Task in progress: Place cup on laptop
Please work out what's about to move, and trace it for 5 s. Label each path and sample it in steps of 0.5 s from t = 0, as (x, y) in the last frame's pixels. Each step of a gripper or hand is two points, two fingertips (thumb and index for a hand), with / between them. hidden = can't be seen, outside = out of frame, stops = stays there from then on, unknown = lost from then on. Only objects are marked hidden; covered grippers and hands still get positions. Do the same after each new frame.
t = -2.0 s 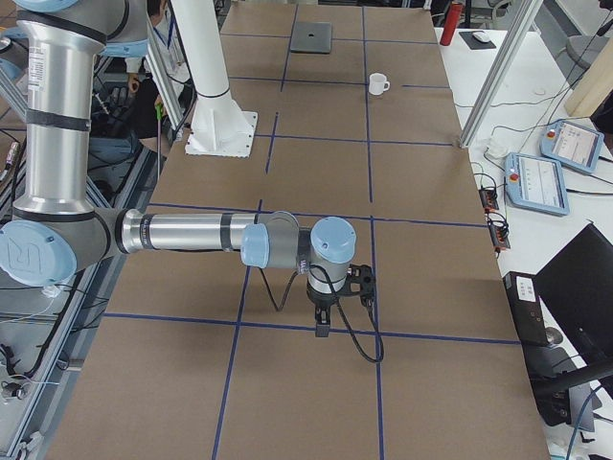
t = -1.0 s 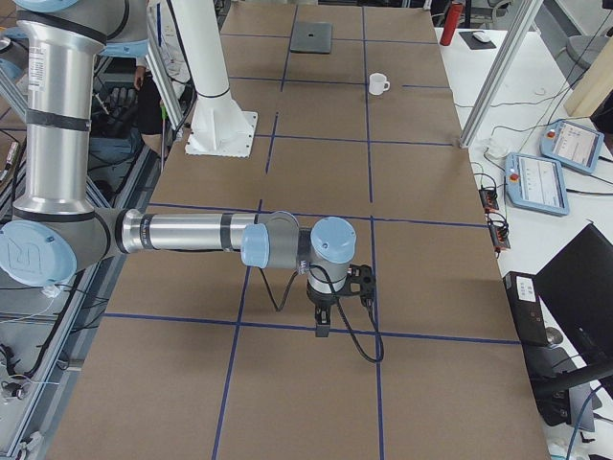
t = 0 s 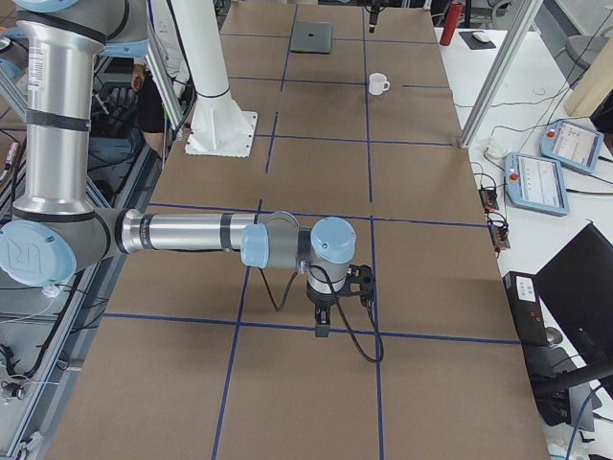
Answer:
white mug: (378, 84) (378, 84) (378, 84) (378, 84) (380, 76) (382, 62) (378, 45) (356, 22) (337, 7) (325, 13) (318, 19)
person's hand: (141, 86)/(137, 92) (141, 85)/(138, 91) (141, 86)/(137, 91) (138, 91)/(134, 96) outside outside outside outside (123, 96)/(116, 100) (137, 91)/(128, 98) (150, 95)/(143, 102)
robot's left gripper: (372, 26)/(369, 33) (391, 54)/(390, 63) (395, 74)/(394, 84) (388, 84)/(387, 93) (383, 90)/(382, 93) (386, 82)/(386, 84) (389, 49)/(389, 51) (369, 18)/(369, 19) (340, 15)/(340, 16) (330, 20)/(330, 21) (325, 29)/(325, 30)

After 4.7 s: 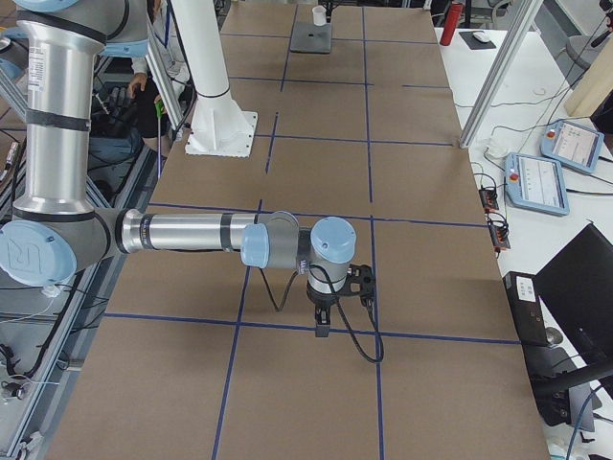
white mug: (320, 15) (317, 22) (315, 26) stops
person's hand: (143, 89)/(133, 97) (155, 99)/(150, 106) (160, 104)/(157, 110) stops
robot's left gripper: (327, 24)/(327, 25) (323, 31)/(323, 33) (322, 33)/(321, 35) (323, 29)/(322, 36) (329, 14)/(327, 21) outside stops

